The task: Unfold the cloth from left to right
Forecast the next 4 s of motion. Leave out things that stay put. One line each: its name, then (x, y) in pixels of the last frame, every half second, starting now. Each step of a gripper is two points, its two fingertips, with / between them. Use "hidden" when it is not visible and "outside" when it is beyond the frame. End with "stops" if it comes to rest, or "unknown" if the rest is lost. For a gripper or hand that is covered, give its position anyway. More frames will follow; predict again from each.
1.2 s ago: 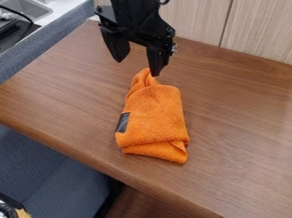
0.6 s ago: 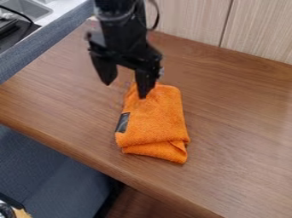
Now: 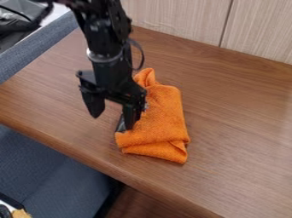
orange cloth with black tape: (153, 120) (151, 121) (148, 121) (151, 119) (159, 119) (167, 121) (175, 123) stops
black robot gripper: (95, 117)/(129, 129) (104, 131)/(123, 138) (106, 125)/(116, 129) (123, 98)/(130, 101) (158, 102)/(168, 106) (196, 117)/(208, 123) (234, 132)/(249, 139) (220, 124)/(256, 136) (215, 101)/(262, 115)

